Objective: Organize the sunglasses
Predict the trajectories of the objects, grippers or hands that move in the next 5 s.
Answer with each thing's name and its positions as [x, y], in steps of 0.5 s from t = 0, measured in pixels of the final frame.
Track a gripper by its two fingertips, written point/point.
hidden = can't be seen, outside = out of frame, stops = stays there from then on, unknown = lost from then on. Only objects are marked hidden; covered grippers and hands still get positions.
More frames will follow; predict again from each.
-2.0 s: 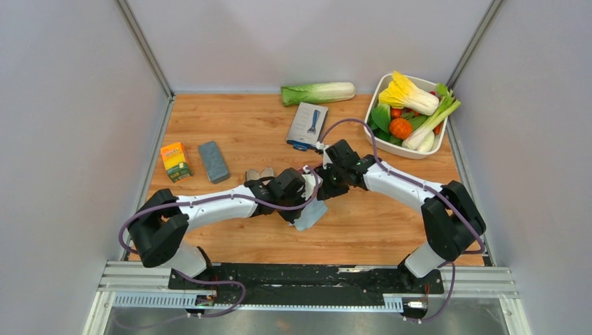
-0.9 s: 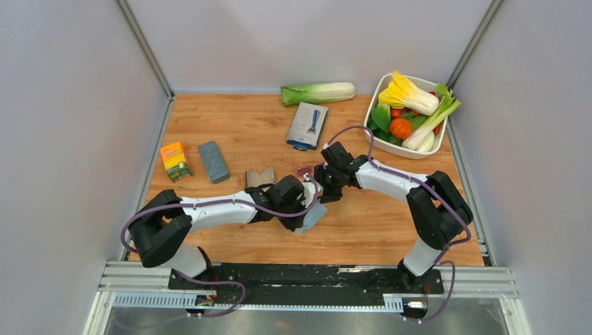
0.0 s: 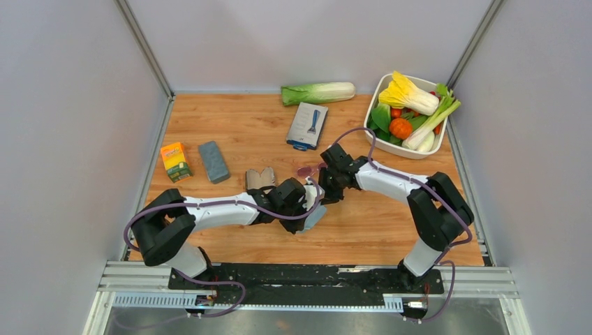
light blue cleaning cloth: [309, 213] [309, 213] [308, 206] [309, 203] [302, 198] [282, 188] [267, 184] stops
robot's left gripper: [303, 229]/[303, 229] [303, 229]/[303, 229] [305, 218]/[305, 218] [300, 219]/[300, 219] [301, 216]/[301, 216] [278, 198]/[278, 198] [262, 193]/[262, 193] [261, 196]/[261, 196] [267, 197]/[267, 197] [272, 196]/[272, 196] [274, 197]/[275, 197]
robot's right gripper: [315, 202]/[320, 203] [318, 201]/[318, 201] [315, 192]/[315, 192] [319, 185]/[319, 185] [313, 183]/[313, 183] [282, 162]/[282, 162] [264, 161]/[264, 161] [261, 164]/[261, 164] [263, 166]/[263, 166] [270, 164]/[270, 164] [271, 164]/[272, 164]

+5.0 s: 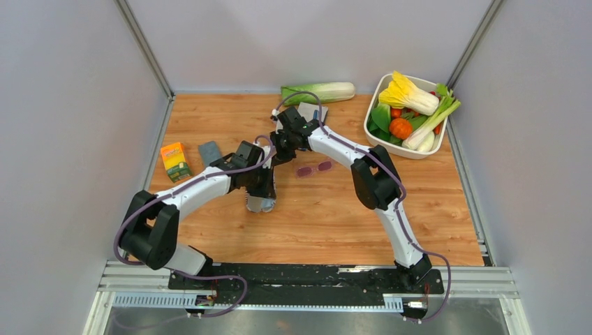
pink sunglasses: [314, 169] [314, 169] [314, 169] [314, 169] [314, 169] [312, 167] [312, 163] [315, 162] [313, 159] [297, 152] [266, 160]
robot's left gripper: [273, 197]/[275, 197] [265, 193]/[273, 194] [242, 180]/[254, 179] [233, 176]/[247, 175] [232, 176]/[246, 175] [233, 176]/[247, 175] [233, 176]/[247, 175] [233, 176]/[247, 175] [233, 176]/[247, 175] [232, 176]/[246, 175] [225, 184]/[238, 180]
robot's right gripper: [271, 164]/[272, 164] [272, 158]/[277, 157] [299, 157]/[308, 158] [314, 160]/[330, 170] [310, 165]/[321, 177] [311, 166]/[317, 176] [313, 162]/[319, 172] [316, 159]/[318, 162] [317, 155]/[319, 157] [300, 155]/[303, 156] [264, 159]/[267, 159]

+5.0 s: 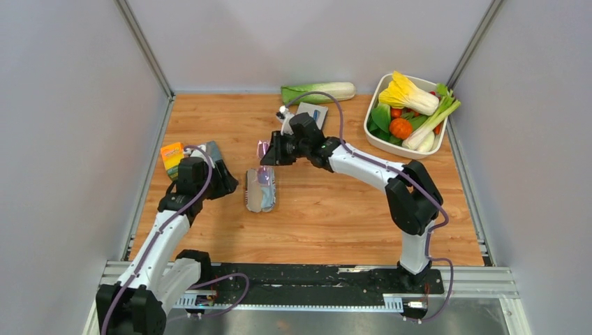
pink sunglasses: [264, 162] [265, 177] [265, 185] [267, 187] stops
robot's left gripper: [224, 186]/[237, 182] [227, 187]/[239, 182] [229, 188]/[240, 183] [232, 190]/[243, 186] [241, 192]/[246, 190] [248, 190]/[253, 189] [249, 190]/[254, 189] [249, 188]/[254, 187] stops
robot's right gripper: [263, 161]/[265, 161] [263, 177]/[266, 176] [262, 183]/[265, 183] [265, 187]/[270, 186] [264, 186]/[273, 184] [268, 181]/[283, 178] [270, 181]/[288, 181] [267, 186]/[285, 186] [275, 187]/[283, 188] [285, 185]/[286, 185] [281, 186]/[282, 186]

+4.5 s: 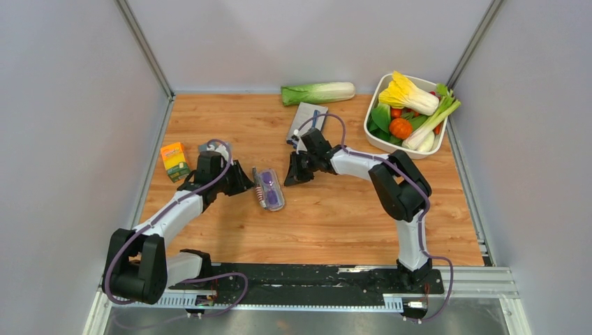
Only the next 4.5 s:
robot's left gripper: [250, 186]/[254, 184] [252, 185]/[256, 184] [255, 183]/[259, 182] [253, 182]/[257, 181] [257, 179]/[262, 178] [260, 179]/[263, 178] [273, 181]/[275, 180] [271, 184]/[275, 184] [245, 165]/[262, 165] [230, 177]/[248, 179]
robot's right gripper: [285, 184]/[286, 184] [281, 187]/[282, 187] [282, 187]/[283, 187] [282, 187]/[283, 187] [282, 187]/[283, 187] [282, 187]/[284, 187] [283, 187]/[284, 187] [293, 179]/[295, 179] [318, 166]/[342, 164] [357, 169]/[383, 168]

